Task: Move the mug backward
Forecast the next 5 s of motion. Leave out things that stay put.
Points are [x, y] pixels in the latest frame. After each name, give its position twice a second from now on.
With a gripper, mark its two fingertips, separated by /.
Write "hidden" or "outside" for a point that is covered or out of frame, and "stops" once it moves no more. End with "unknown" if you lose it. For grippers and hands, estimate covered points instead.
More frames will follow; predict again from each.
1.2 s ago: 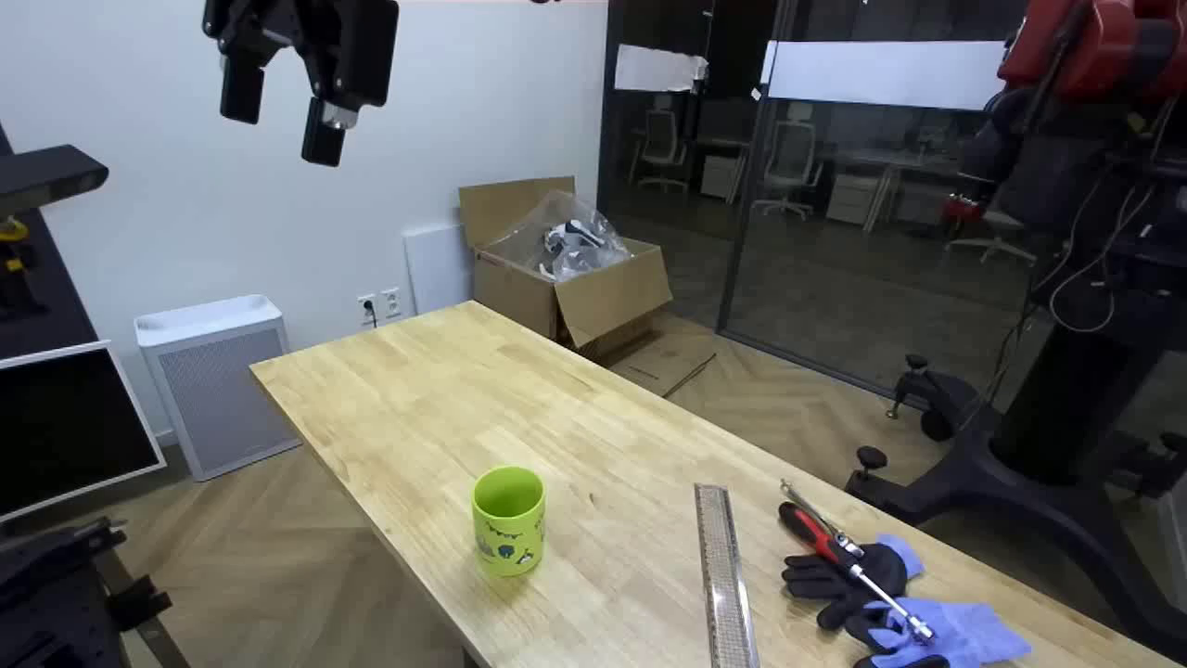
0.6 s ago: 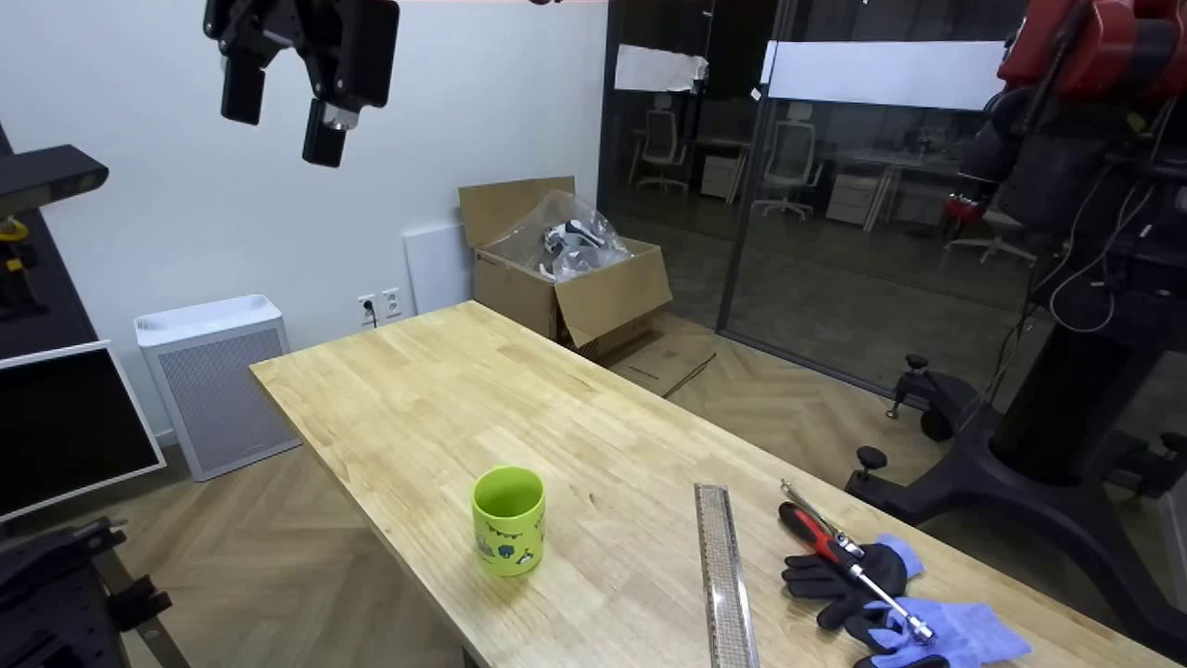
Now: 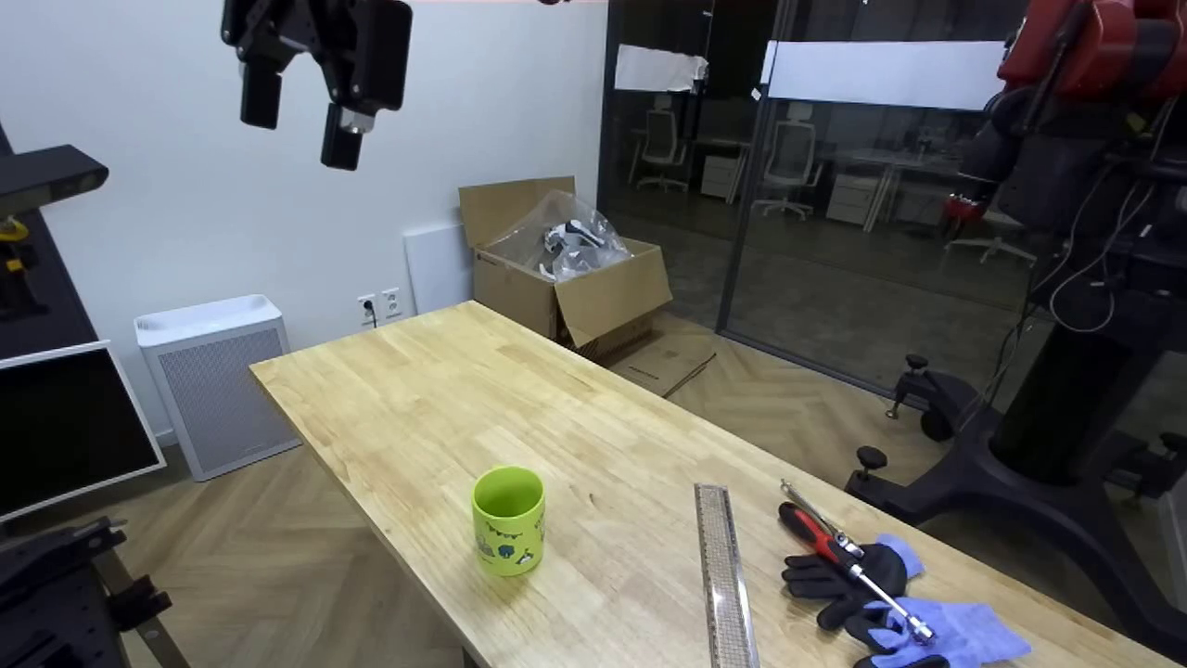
gripper: [343, 166]/[268, 127] [562, 223]/[489, 200] [617, 345]/[555, 310] [582, 451]/[531, 408] [568, 469]/[520, 426] [559, 504]/[511, 463] [554, 540]/[506, 497] [537, 553]/[514, 531] [518, 538]/[513, 534] stops

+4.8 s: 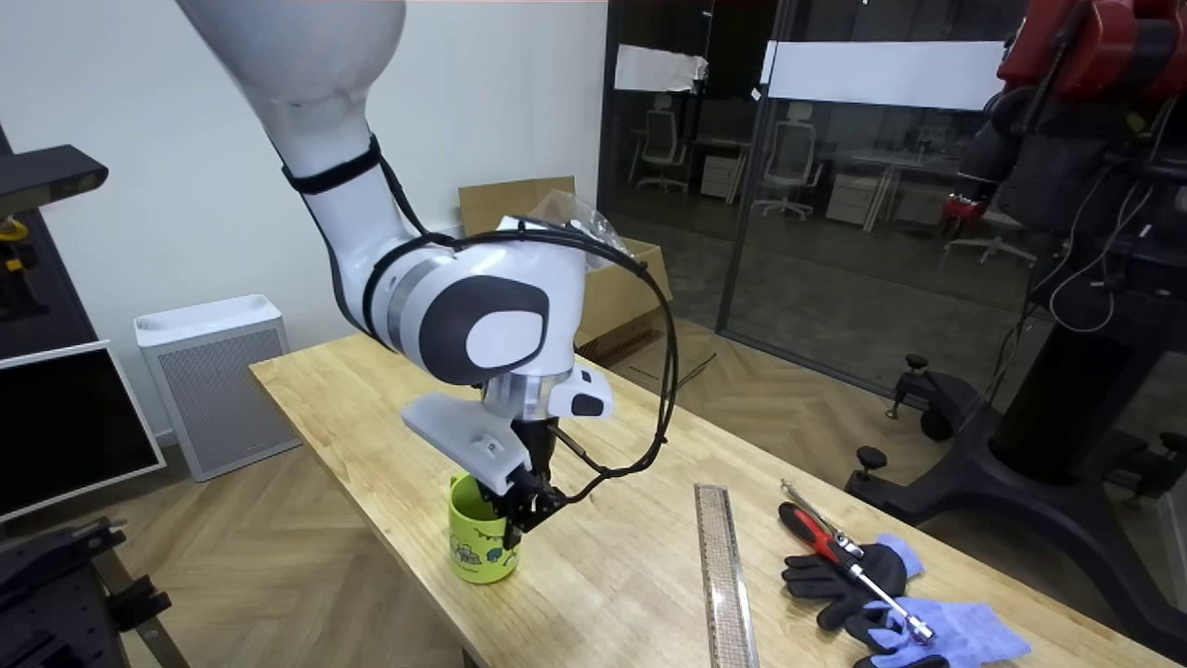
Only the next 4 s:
green patterned mug: [484, 527] [528, 509] [571, 490] [587, 474] [572, 437] [565, 430] stops
gripper: [511, 543]/[506, 539] [517, 541]/[512, 536] [590, 510]/[586, 505] [605, 494]/[602, 490] [583, 449]/[580, 445] [576, 440]/[573, 437] [584, 442]/[568, 422] [587, 401]/[564, 373] [555, 356]/[536, 328]

